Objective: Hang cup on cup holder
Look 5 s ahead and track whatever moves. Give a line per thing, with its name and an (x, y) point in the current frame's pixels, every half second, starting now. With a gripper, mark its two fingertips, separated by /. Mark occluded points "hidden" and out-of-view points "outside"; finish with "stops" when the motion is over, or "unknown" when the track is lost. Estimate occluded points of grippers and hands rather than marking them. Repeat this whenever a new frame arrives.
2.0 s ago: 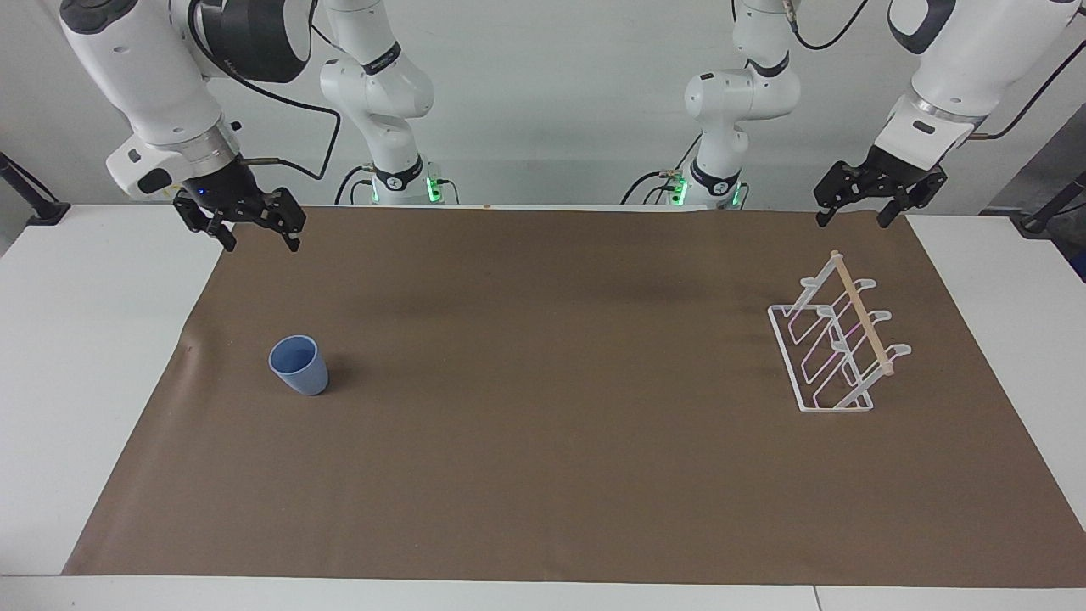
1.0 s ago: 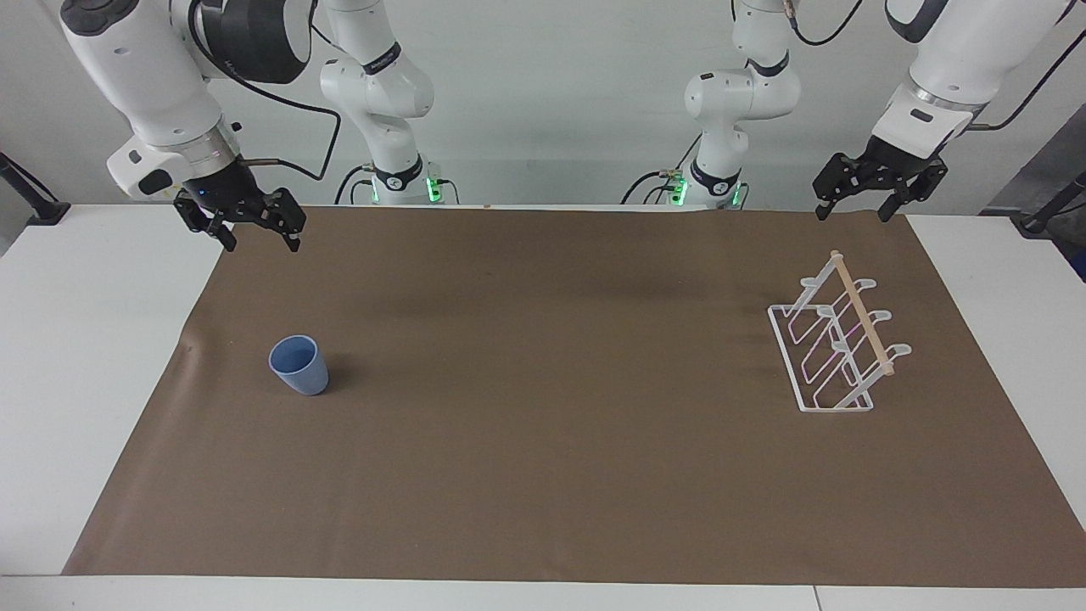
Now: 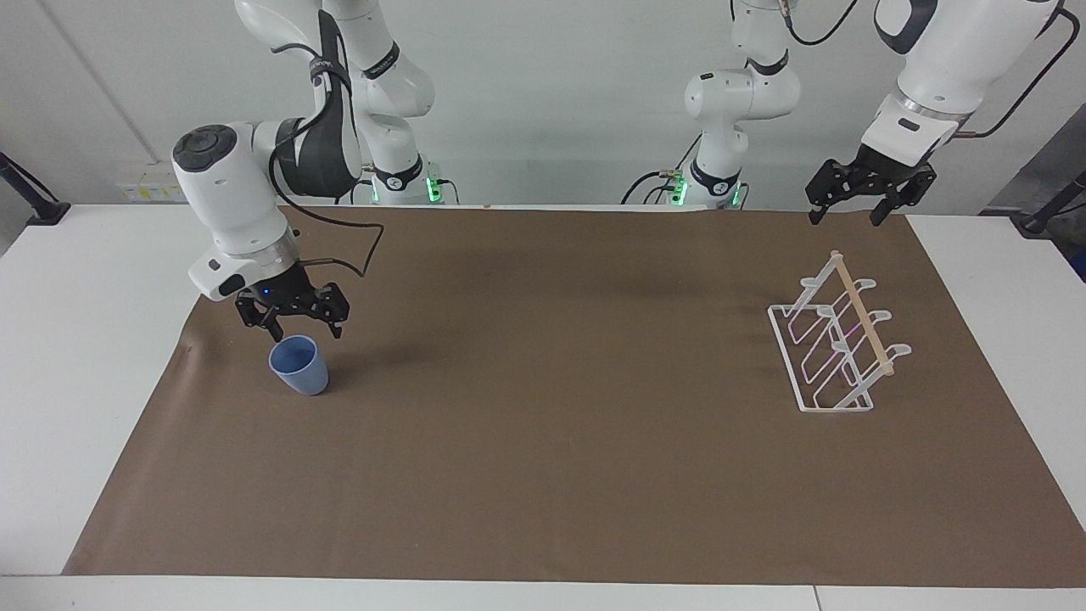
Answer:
blue plastic cup: (299, 365) (299, 365) (299, 365) (301, 368) (301, 371) (298, 356) (318, 345) (376, 322) (480, 276) (572, 222) (638, 196)
robot's left gripper: (816, 218)/(873, 218) (816, 217)/(872, 217) (816, 217)/(872, 217) (816, 217)/(872, 217) (816, 217)/(872, 217) (815, 217)/(871, 217) (815, 218)/(871, 217) (808, 208)/(857, 202) (790, 211)/(806, 189) (773, 218)/(758, 190) (753, 213)/(728, 179)
robot's right gripper: (281, 336)/(336, 333) (296, 361)/(347, 358) (307, 376)/(354, 373) (326, 378)/(338, 377) (326, 377)/(330, 377) (318, 360)/(323, 359) (367, 333)/(372, 332) (479, 281)/(484, 278) (537, 242)/(541, 238) (624, 192)/(628, 188) (666, 177)/(670, 172)

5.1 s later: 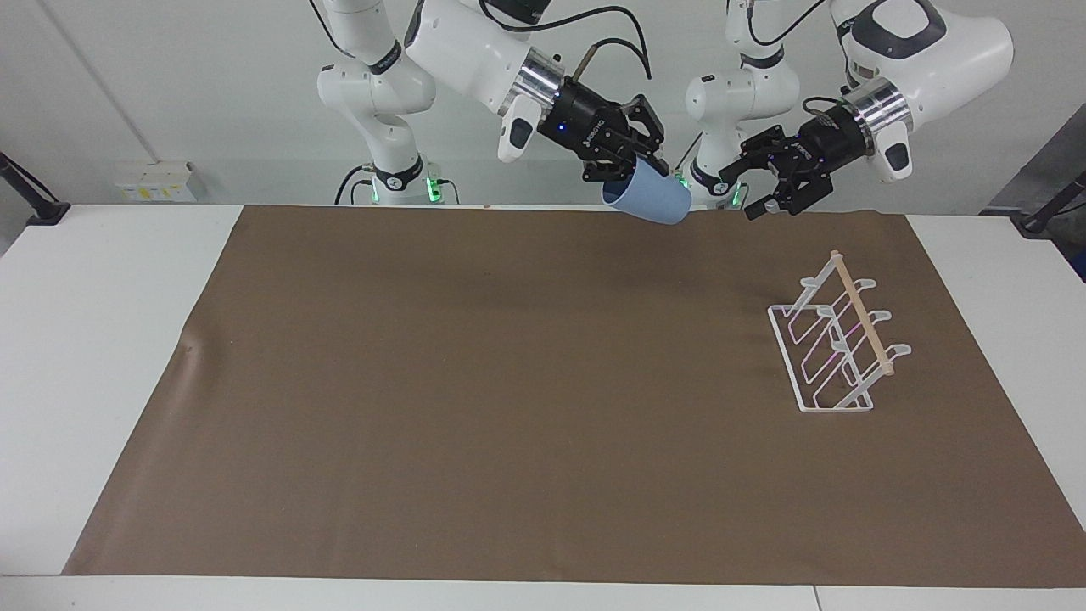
blue plastic cup: (646, 194) (650, 188) (655, 185) (655, 187) (655, 187) (655, 187) (655, 187) (663, 193) (676, 202) (703, 218) (753, 236)
robot's left gripper: (752, 213)/(727, 178) (726, 212)/(702, 175) (691, 210)/(670, 173) (682, 211)/(663, 174) (683, 217)/(665, 181) (677, 213)/(664, 187) (677, 213)/(664, 187) (678, 215)/(666, 189) (697, 226)/(688, 201) (742, 242)/(739, 219) (807, 263)/(806, 240)
robot's right gripper: (667, 176)/(671, 172) (676, 169)/(679, 165) (675, 172)/(678, 168) (675, 173)/(678, 170) (674, 174)/(678, 170) (674, 173)/(678, 169) (670, 175)/(681, 166) (649, 184)/(690, 146) (642, 191)/(686, 149) (599, 228)/(644, 184) (533, 253)/(575, 216)

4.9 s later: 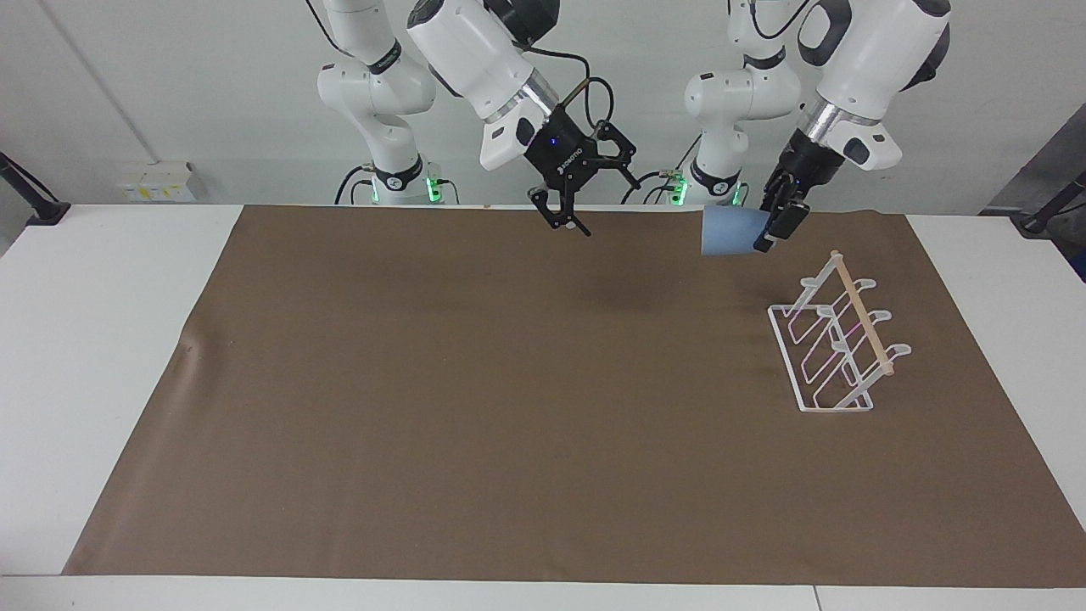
blue plastic cup: (738, 231) (837, 267) (871, 301) (872, 316) (867, 321) (861, 327) (855, 331) (827, 359) stops
robot's left gripper: (797, 260)/(795, 237) (855, 273)/(860, 249) (894, 311)/(902, 282) (895, 327)/(903, 297) (887, 332)/(896, 302) (884, 335)/(891, 306) (875, 339)/(883, 310) (863, 342)/(874, 303) (851, 334)/(865, 298) (820, 310)/(840, 280) (780, 278)/(827, 263)
robot's right gripper: (546, 250)/(588, 213) (474, 250)/(518, 218) (432, 239)/(485, 223) (354, 210)/(416, 203) (286, 195)/(348, 195) (295, 213)/(353, 215) (273, 212)/(330, 214) stops

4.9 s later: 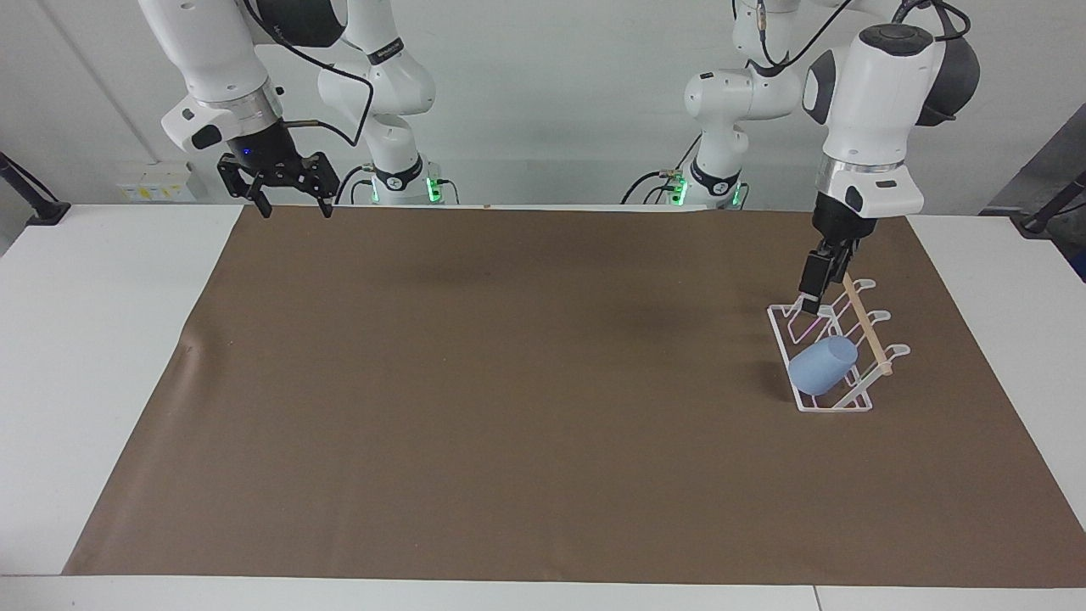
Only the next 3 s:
robot's left gripper: (780, 284)/(824, 267) (791, 246)/(849, 247) (830, 239)/(888, 235) (827, 244)/(882, 239) (823, 241)/(880, 236) (829, 234)/(886, 230) (827, 232)/(884, 230)

